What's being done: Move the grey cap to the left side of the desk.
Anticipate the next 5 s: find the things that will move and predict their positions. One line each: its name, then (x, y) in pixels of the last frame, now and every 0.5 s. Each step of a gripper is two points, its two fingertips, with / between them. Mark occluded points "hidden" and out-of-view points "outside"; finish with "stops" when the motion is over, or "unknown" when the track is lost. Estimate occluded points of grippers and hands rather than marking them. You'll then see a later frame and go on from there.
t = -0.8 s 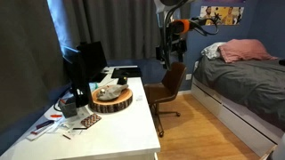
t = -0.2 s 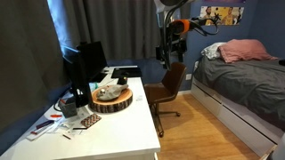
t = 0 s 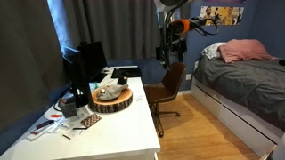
gripper: (181, 62)/(166, 68) (165, 59)/(153, 65) (141, 62)/(133, 69) (124, 68)/(122, 76) (118, 71)/(118, 80) (118, 71)/(117, 79) (115, 78)/(115, 86) (112, 84)/(113, 92) (111, 86)/(112, 93) (112, 91)/(112, 95) (111, 93)/(111, 94)

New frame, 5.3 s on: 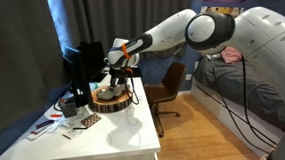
grey cap: (112, 92) (114, 92) (115, 92) (112, 100) (108, 108) (114, 110) (113, 111) (107, 113) (97, 116) (95, 122) (84, 128)
gripper: (111, 90)/(111, 90) (114, 83)/(114, 84) (113, 83)/(113, 84) (112, 90)/(112, 91) (111, 95)/(112, 95) (117, 92)/(118, 92) (117, 93)/(118, 93) (109, 100)/(110, 100) (99, 104)/(99, 105) (96, 112)/(97, 112) (94, 117)/(99, 120)

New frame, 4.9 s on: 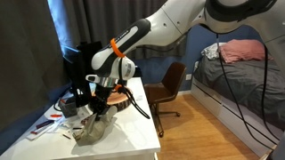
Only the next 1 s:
grey cap: (94, 127) (57, 131) (20, 135)
gripper: (94, 117)/(97, 120) (101, 101)/(109, 105) (122, 85)/(127, 89)

